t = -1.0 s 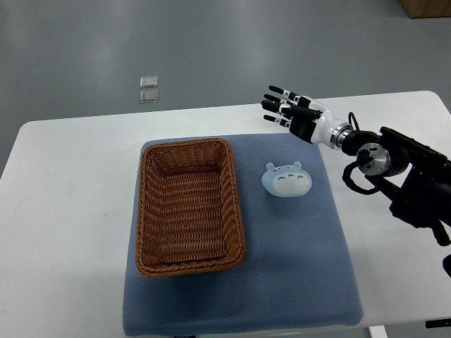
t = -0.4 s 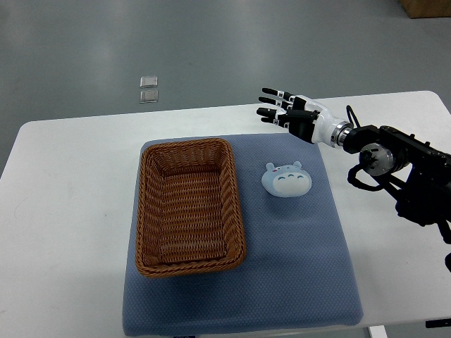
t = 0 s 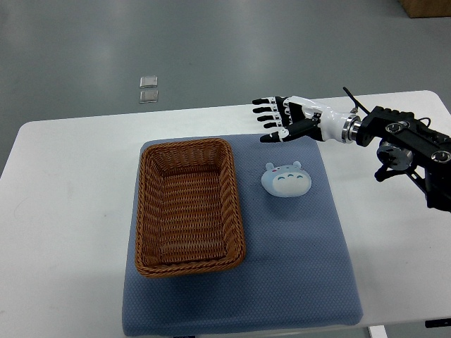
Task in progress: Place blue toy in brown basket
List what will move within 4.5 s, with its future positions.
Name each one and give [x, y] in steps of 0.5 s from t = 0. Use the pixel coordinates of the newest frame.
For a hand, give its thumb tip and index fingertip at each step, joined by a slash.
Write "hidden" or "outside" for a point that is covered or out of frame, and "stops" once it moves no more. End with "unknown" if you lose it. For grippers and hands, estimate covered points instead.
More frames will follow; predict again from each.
blue plush toy: [286, 180] [286, 180] [287, 180] [285, 159] [207, 153] [178, 186] [178, 198] stops
black and white robot hand: [261, 139]/[253, 102] [286, 181]/[258, 146] [289, 194]/[264, 171] [282, 165]/[269, 148] [205, 158]/[191, 139] [180, 189]/[161, 162] [204, 181]/[180, 138] [245, 127]/[238, 98] [280, 99]/[282, 86] [289, 96]/[292, 89]

